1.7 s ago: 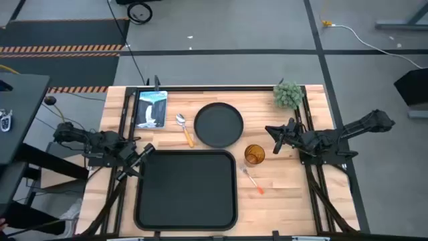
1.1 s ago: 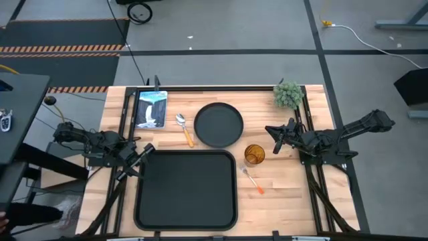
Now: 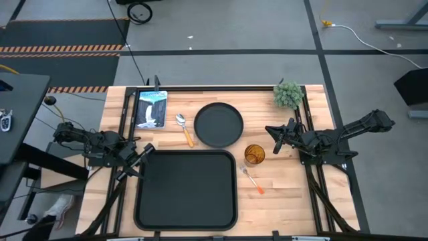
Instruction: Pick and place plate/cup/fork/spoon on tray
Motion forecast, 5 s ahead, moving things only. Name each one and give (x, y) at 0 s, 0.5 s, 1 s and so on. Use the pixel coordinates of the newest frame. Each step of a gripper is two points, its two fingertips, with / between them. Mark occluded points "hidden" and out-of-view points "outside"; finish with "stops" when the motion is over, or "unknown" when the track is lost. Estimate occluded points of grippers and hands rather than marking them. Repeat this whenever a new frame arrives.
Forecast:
left gripper: (145, 179)/(157, 163) (145, 179)/(157, 163) (145, 178)/(157, 163) (148, 172)/(156, 159) (162, 152)/(164, 143) (163, 145)/(163, 135) (167, 141)/(167, 132) (173, 138)/(173, 130) (188, 135)/(188, 127) (220, 142)/(221, 133) (238, 152)/(240, 142)

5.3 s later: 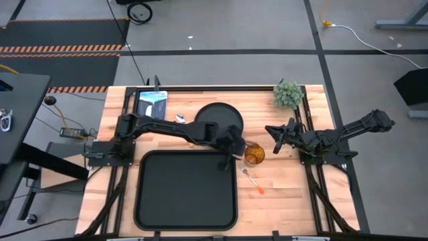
amber cup: (254, 155) (254, 155) (254, 155) (253, 155) (249, 153) (241, 159) hidden hidden hidden (225, 159) (225, 159)
left gripper: (241, 159)/(246, 147) (244, 162)/(252, 150) (245, 161)/(252, 152) (244, 159)/(249, 154) (241, 157)/(244, 153) (230, 162)/(233, 159) (220, 165)/(223, 161) (217, 164)/(224, 159) (214, 161)/(223, 155) (209, 152)/(215, 144) (196, 136)/(204, 129)

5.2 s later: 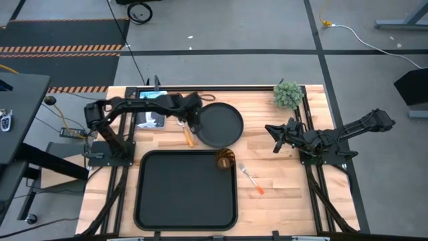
round black plate: (219, 125) (219, 125) (218, 125) (211, 131) (217, 126) (217, 125) (217, 125) (217, 125) (214, 120) (210, 112) (207, 130)
left gripper: (191, 130)/(199, 123) (191, 130)/(200, 125) (193, 128)/(199, 127) (192, 121)/(195, 123) (197, 116)/(201, 118) (197, 115)/(201, 117) (197, 117)/(200, 119) (196, 118)/(200, 120) (195, 111)/(199, 113) (195, 98)/(197, 100) (194, 108)/(197, 110)

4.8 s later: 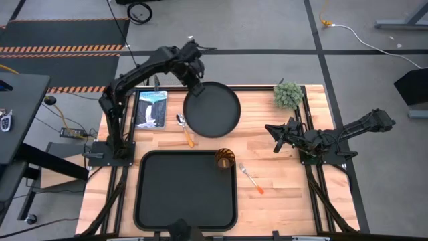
round black plate: (212, 110) (200, 160) (184, 197) (194, 198) (201, 194) (204, 195) (204, 195) stops
left gripper: (195, 91)/(197, 92) (194, 134)/(196, 136) (183, 172)/(185, 175) (183, 177)/(185, 179) (185, 176)/(188, 178) (185, 177)/(190, 178) (181, 178)/(189, 179) (180, 187)/(190, 181) (184, 189)/(194, 180) (197, 184)/(206, 174) (221, 185)/(225, 173)

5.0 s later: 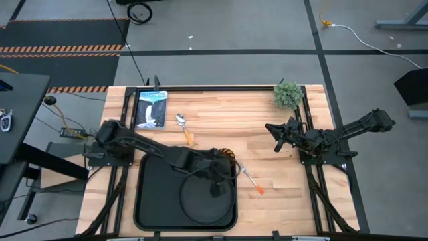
fork with orange handle: (251, 179) (251, 179) (251, 179) (251, 179) (251, 179) (251, 180) (251, 183) (248, 188) stops
left gripper: (221, 185)/(225, 173) (240, 186)/(244, 174) (244, 186)/(249, 174) (245, 185)/(251, 174) (247, 184)/(252, 174) (247, 185)/(253, 175) (246, 187)/(253, 178) (244, 191)/(251, 183) (239, 197)/(246, 187) (226, 205)/(232, 195) (207, 206)/(214, 194)

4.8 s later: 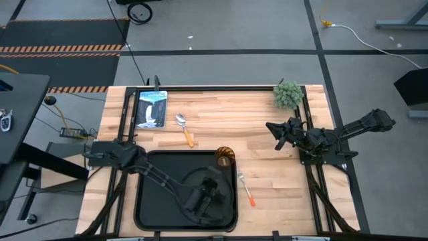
fork with orange handle: (247, 189) (247, 189) (247, 189) (247, 189) (247, 189) (247, 189) (247, 189) (248, 188) (252, 189) (243, 196) (211, 196)
left gripper: (213, 211)/(220, 199) (200, 197)/(204, 186) (187, 183)/(190, 173) (179, 164)/(183, 158) (180, 145)/(182, 143) (180, 150)/(181, 148) (180, 154)/(180, 152) (178, 156)/(179, 154) (178, 157)/(179, 155) (176, 163)/(177, 161) (174, 172)/(175, 170)
right gripper: (265, 125)/(266, 123) (258, 142)/(259, 140) (249, 160)/(249, 158) (241, 177)/(240, 172) (243, 188)/(242, 180) (243, 189)/(245, 183) (244, 189)/(247, 184) (245, 188)/(247, 185) (247, 188)/(249, 185) (237, 193)/(239, 191) (207, 195)/(208, 193)

